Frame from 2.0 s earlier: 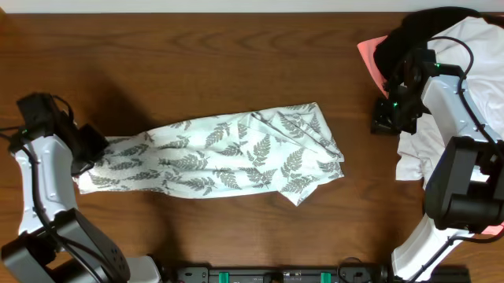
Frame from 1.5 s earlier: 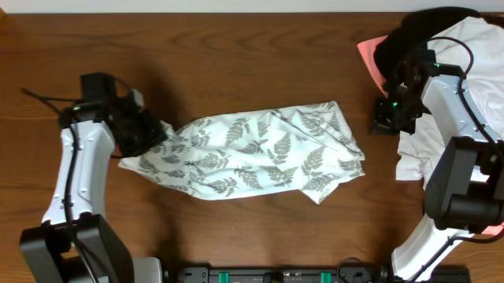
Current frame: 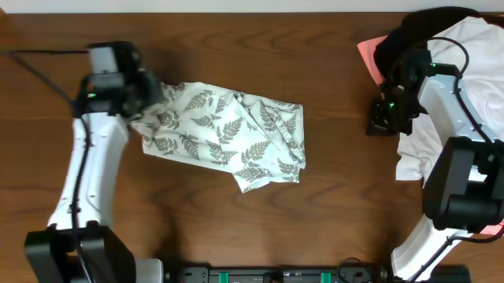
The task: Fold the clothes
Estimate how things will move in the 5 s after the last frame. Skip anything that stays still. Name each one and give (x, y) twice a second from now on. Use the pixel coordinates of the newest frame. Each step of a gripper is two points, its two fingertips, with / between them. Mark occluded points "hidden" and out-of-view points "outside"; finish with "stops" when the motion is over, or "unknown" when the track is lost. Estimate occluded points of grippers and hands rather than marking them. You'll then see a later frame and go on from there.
robot's left gripper: (151, 87)/(152, 87) (189, 97)/(190, 96) (209, 98)/(220, 98) (185, 84)/(196, 83) (190, 107)/(200, 106) (191, 112)/(201, 111) stops
robot's right gripper: (367, 132)/(368, 132) (363, 132)/(363, 132) (363, 132)/(363, 133) (363, 133)/(363, 133) (356, 134)/(357, 134) (326, 128)/(334, 130) (283, 146)/(293, 146) (276, 150)/(293, 148) (277, 150)/(295, 147) (282, 150)/(299, 147) (290, 147)/(290, 147)

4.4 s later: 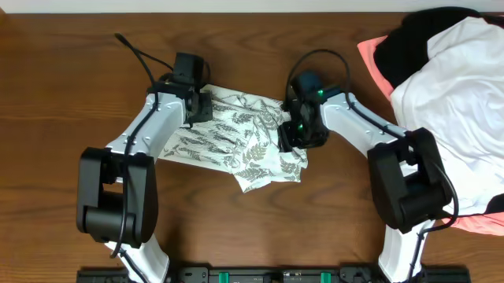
white fern-print garment: (234, 135) (233, 134) (237, 134) (246, 133) (280, 131) (294, 130) (295, 130) (295, 130) (295, 131) (293, 134) (290, 137)
robot's left gripper: (191, 112)/(201, 111) (191, 112)/(201, 111) (191, 112)/(201, 111) (191, 112)/(201, 111) (191, 113)/(201, 112) (200, 109)/(218, 108) (237, 111)/(254, 117) (233, 111)/(250, 117) (234, 123)/(235, 124) (225, 133)/(225, 133) (213, 136)/(214, 136)
robot's right gripper: (280, 150)/(300, 146) (290, 147)/(290, 147) (298, 149)/(298, 149) (311, 148)/(311, 148) (346, 148)/(346, 148) (359, 144)/(359, 144) stops

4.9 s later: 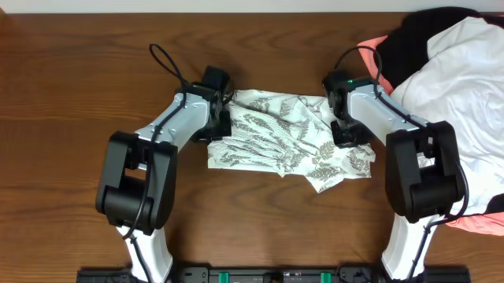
white fern-print garment: (290, 137) (290, 136) (289, 134) (289, 134) (289, 134) (289, 133) (289, 132) (288, 130) (287, 129) (284, 128) (272, 123)
robot's left gripper: (213, 136)/(214, 136) (211, 132)/(216, 132) (204, 107)/(215, 108) (213, 94)/(226, 101) (220, 101)/(231, 111) (226, 104)/(238, 115) (218, 96)/(226, 101) (202, 94)/(219, 98) (202, 88)/(224, 93) (224, 103)/(244, 111) (229, 112)/(249, 121)
robot's right gripper: (358, 144)/(359, 144) (358, 144)/(359, 144) (358, 144)/(359, 144) (358, 144)/(358, 144) (358, 144)/(358, 144) (358, 144)/(358, 144) (358, 145)/(359, 144) (357, 145)/(358, 144) (357, 145)/(358, 144) (348, 143)/(350, 143) (334, 138)/(341, 138)

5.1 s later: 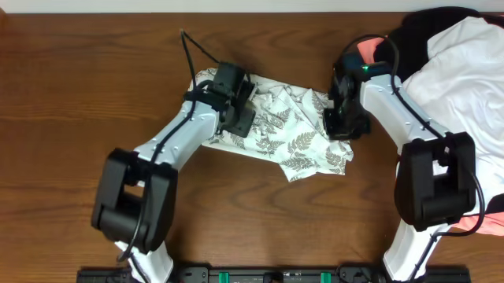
robot's right gripper: (329, 140)/(336, 140) (309, 138)/(325, 135) (306, 137)/(327, 132) (313, 142)/(313, 142) (298, 98)/(298, 98) (292, 90)/(294, 89) (304, 108)/(316, 108) (310, 126)/(315, 125) (311, 148)/(318, 147) (312, 141)/(322, 140) (348, 121)/(366, 124)

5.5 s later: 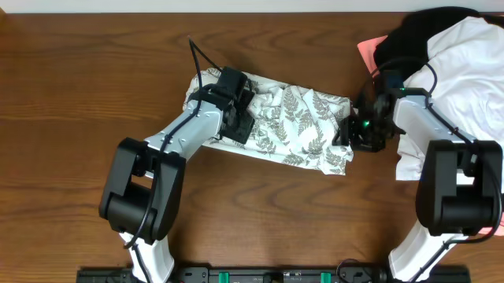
white fern-print garment: (269, 120) (262, 119) (256, 117) (307, 116) (318, 108) (294, 102) (264, 98) (275, 99) (282, 101) (285, 105) (284, 114)
robot's left gripper: (228, 124)/(247, 133) (228, 124)/(247, 133) (228, 125)/(247, 133) (228, 125)/(247, 134) (228, 125)/(247, 134) (228, 125)/(247, 134) (228, 127)/(247, 135) (225, 85)/(251, 96) (208, 65)/(234, 72) (218, 97)/(240, 102) (237, 119)/(260, 124)
robot's right gripper: (334, 143)/(351, 147) (325, 139)/(337, 142) (327, 140)/(327, 140) (375, 132)/(375, 132) (390, 106)/(390, 106) (330, 79)/(330, 79) (307, 89)/(307, 89) (338, 98)/(339, 98) (341, 101)/(341, 101) (343, 96)/(343, 96) (357, 89)/(358, 89)

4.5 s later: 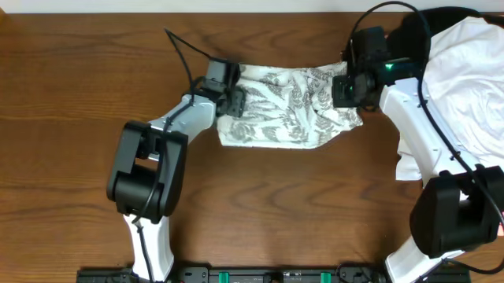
white fern-print garment: (285, 105) (284, 114) (284, 124) (281, 130) (279, 130) (277, 130) (272, 129) (266, 128) (261, 128) stops
robot's left gripper: (218, 97)/(240, 102) (237, 119)/(260, 124) (238, 119)/(261, 125) (238, 120)/(261, 126) (238, 120)/(261, 126) (229, 119)/(254, 125) (213, 116)/(246, 126) (202, 114)/(235, 121) (186, 92)/(223, 95) (221, 127)/(255, 130) (235, 128)/(258, 131)
robot's right gripper: (343, 96)/(343, 96) (357, 89)/(358, 89) (301, 100)/(301, 100) (276, 123)/(276, 123) (261, 133)/(269, 129) (260, 131)/(270, 125) (269, 104)/(288, 95) (283, 103)/(301, 96) (285, 106)/(303, 99) (289, 106)/(308, 99) (291, 107)/(308, 101)

